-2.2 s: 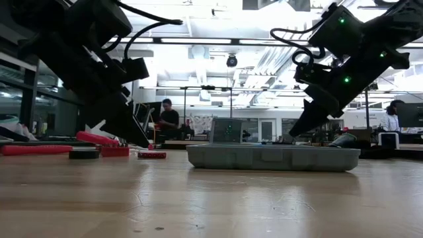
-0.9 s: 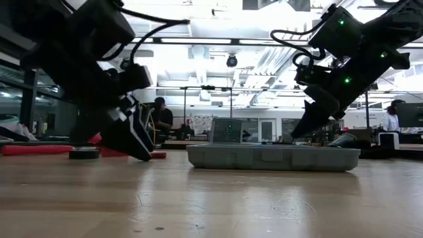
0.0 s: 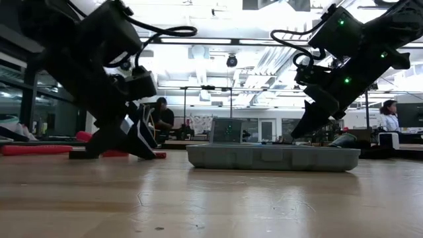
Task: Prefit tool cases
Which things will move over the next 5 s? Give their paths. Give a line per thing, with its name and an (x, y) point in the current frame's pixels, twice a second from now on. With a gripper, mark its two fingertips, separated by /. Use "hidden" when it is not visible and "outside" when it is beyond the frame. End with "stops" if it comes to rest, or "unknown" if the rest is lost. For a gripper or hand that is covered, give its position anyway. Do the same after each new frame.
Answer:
red screwdriver bit holder: (152, 155) (153, 155) (153, 155) (154, 154) (150, 152) (143, 141) (171, 135) (171, 144) (170, 153) (171, 155) (173, 155)
robot's left gripper: (151, 153)/(149, 163) (150, 156)/(149, 165) (151, 164)/(151, 170) (153, 170)/(155, 171) (156, 164)/(158, 163) (154, 144)/(154, 136) (185, 142)/(186, 135) (173, 157)/(174, 149) (182, 129)/(180, 132) (165, 148)/(162, 154) (167, 154)/(164, 160)

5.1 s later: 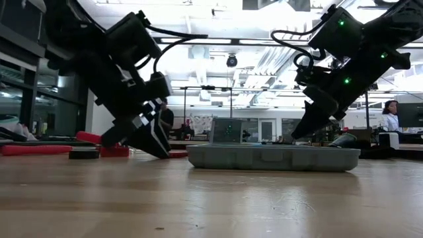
red screwdriver bit holder: (174, 155) (175, 153) (176, 150) (174, 147) (188, 130) (227, 91) (246, 88) (229, 106) (220, 115) (221, 124) (219, 136)
gray plastic tool case: (273, 157) (273, 157) (273, 157) (273, 157) (273, 157) (273, 157) (273, 157) (252, 157) (227, 155) (220, 154) (220, 154)
robot's left gripper: (168, 154)/(165, 160) (165, 157)/(164, 162) (165, 160)/(165, 162) (168, 159)/(168, 159) (175, 134)/(175, 134) (205, 95)/(205, 94) (232, 95)/(232, 94) (211, 108)/(211, 107) (205, 109)/(205, 108) (206, 116)/(206, 115) (205, 132)/(206, 131)
robot's right gripper: (293, 137)/(293, 137) (293, 137)/(293, 137) (293, 137)/(293, 137) (293, 137)/(293, 137) (297, 140)/(297, 140) (298, 129)/(298, 129) (328, 143)/(328, 143) (327, 169)/(327, 169) (284, 159)/(284, 159) (287, 160)/(287, 160) (289, 162)/(289, 162)

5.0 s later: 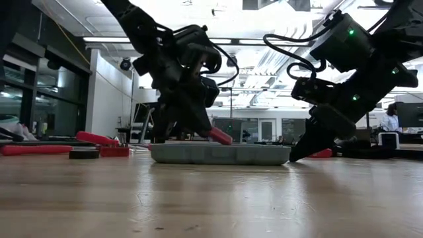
red screwdriver bit holder: (219, 136) (222, 139) (223, 139) (225, 139) (227, 140) (224, 143) (223, 145) (223, 145) (225, 145) stops
robot's left gripper: (205, 132)/(206, 131) (210, 138)/(211, 137) (212, 140)/(215, 136) (212, 140)/(215, 136) (219, 139)/(224, 132) (215, 130)/(220, 121) (210, 102)/(213, 97) (214, 126)/(216, 126) (215, 132)/(216, 132) (224, 141)/(225, 142) (225, 138)/(226, 139)
robot's right gripper: (289, 162)/(289, 162) (290, 162)/(290, 162) (290, 162)/(290, 162) (290, 162)/(290, 162) (290, 162)/(290, 162) (289, 162)/(289, 162) (285, 127)/(285, 127) (243, 122)/(243, 122) (235, 131)/(235, 131) (237, 133)/(237, 133) (238, 136)/(238, 136)

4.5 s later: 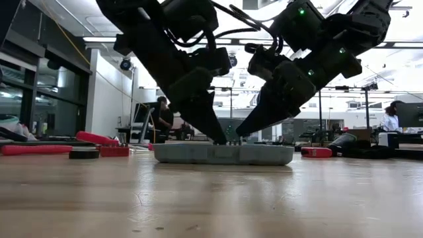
red screwdriver bit holder: (227, 145) (227, 145) (228, 145) (228, 145) (230, 143) (235, 135) (234, 127) (229, 129) (232, 137) (229, 139) (229, 141)
gray plastic tool case: (223, 154) (223, 154) (224, 154) (224, 154) (225, 153) (229, 153) (231, 153) (231, 153) (230, 153) (231, 149) (237, 149)
robot's left gripper: (224, 141)/(225, 142) (225, 138)/(226, 139) (227, 132)/(228, 133) (219, 132)/(221, 131) (217, 152)/(220, 153) (224, 146)/(224, 146) (226, 125)/(226, 125) (222, 114)/(222, 114) (227, 129)/(227, 129) (225, 135)/(225, 135) (225, 137)/(225, 137)
robot's right gripper: (237, 133)/(237, 133) (238, 136)/(238, 136) (239, 138)/(239, 138) (243, 141)/(243, 141) (243, 142)/(243, 142) (256, 153)/(257, 153) (258, 152)/(258, 152) (256, 150)/(256, 150) (256, 149)/(256, 150) (248, 140)/(248, 140) (243, 137)/(243, 137)

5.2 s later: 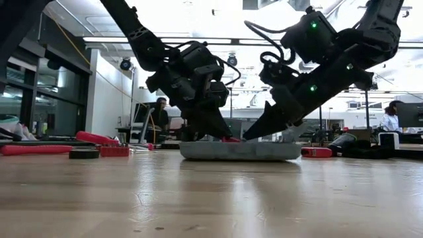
red screwdriver bit holder: (231, 141) (231, 143) (240, 139) hidden hidden hidden hidden hidden hidden hidden hidden
robot's left gripper: (229, 138)/(229, 138) (229, 139)/(229, 139) (235, 132)/(235, 132) (228, 137)/(228, 137) (236, 142)/(236, 142) (232, 148)/(232, 148) (233, 148)/(233, 148) (237, 132)/(238, 131) (236, 138)/(237, 137) (243, 159)/(244, 159) (246, 160)/(247, 160)
robot's right gripper: (244, 137)/(245, 137) (261, 135)/(261, 135) (269, 150)/(269, 150) (261, 148)/(261, 148) (260, 148)/(260, 148) (251, 138)/(251, 138) (246, 147)/(246, 147) (248, 155)/(248, 155) (249, 157)/(249, 157) (250, 159)/(250, 159) (251, 148)/(251, 148)

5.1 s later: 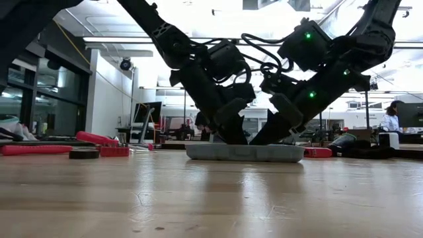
gray plastic tool case: (245, 153) (245, 153) (246, 153) (255, 153) (253, 153) (252, 153) (251, 153) (251, 153) (252, 153) (258, 153) (258, 153)
red box-shaped tool with label: (317, 153) (317, 153) (317, 153) (317, 153) (317, 153) (317, 153) (317, 153) (317, 153) (317, 153) (328, 153) (334, 153)
robot's left gripper: (246, 160)/(247, 160) (243, 154)/(243, 154) (256, 146)/(256, 146) (256, 162)/(256, 162) (260, 148)/(260, 148) (231, 146)/(231, 146) (240, 142)/(240, 142) (234, 118)/(234, 118) (235, 148)/(235, 148) (243, 143)/(243, 143) (231, 145)/(231, 145)
robot's right gripper: (251, 148)/(251, 148) (260, 156)/(260, 156) (261, 157)/(261, 157) (264, 147)/(264, 147) (263, 155)/(263, 155) (264, 156)/(264, 156) (263, 156)/(263, 156) (259, 150)/(259, 150) stops

